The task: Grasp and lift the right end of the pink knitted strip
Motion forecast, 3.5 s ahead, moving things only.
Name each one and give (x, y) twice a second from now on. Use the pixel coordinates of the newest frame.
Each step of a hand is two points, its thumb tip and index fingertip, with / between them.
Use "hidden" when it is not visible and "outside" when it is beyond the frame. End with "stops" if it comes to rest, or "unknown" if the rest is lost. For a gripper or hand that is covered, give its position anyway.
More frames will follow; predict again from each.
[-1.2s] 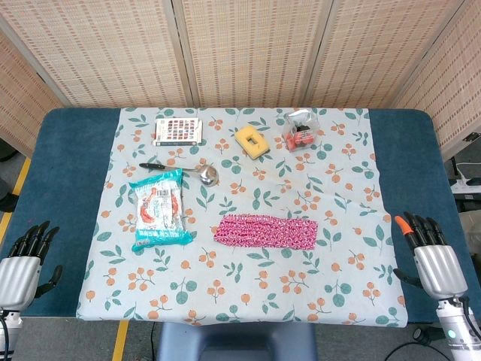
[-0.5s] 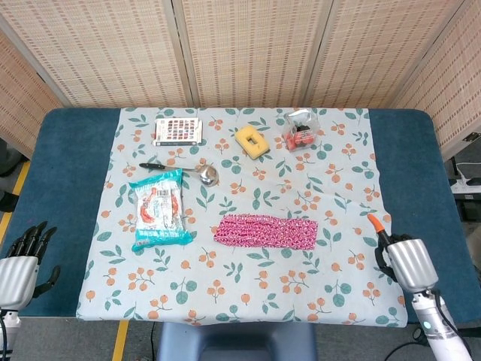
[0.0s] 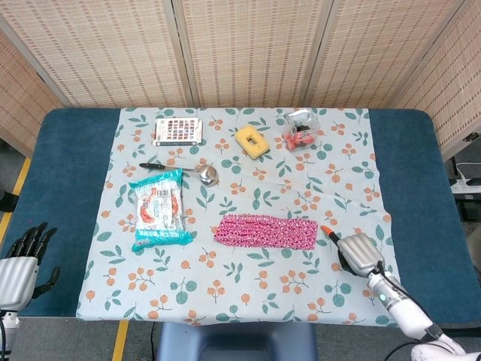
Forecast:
pink patterned playing card: (307, 235) (307, 235) (312, 237) (333, 249) (340, 256) (341, 261) stops
pink patterned playing card: (301, 235) (301, 235) (301, 235) (301, 235) (301, 235) (301, 235) (313, 228) (332, 221)
right robot hand: (340, 250)/(322, 226) (326, 251)/(309, 230) (328, 255)/(312, 236) (349, 266)/(333, 247) (339, 261)/(323, 244) (319, 250)/(304, 236) (329, 245)/(316, 230) (346, 240)/(334, 224)

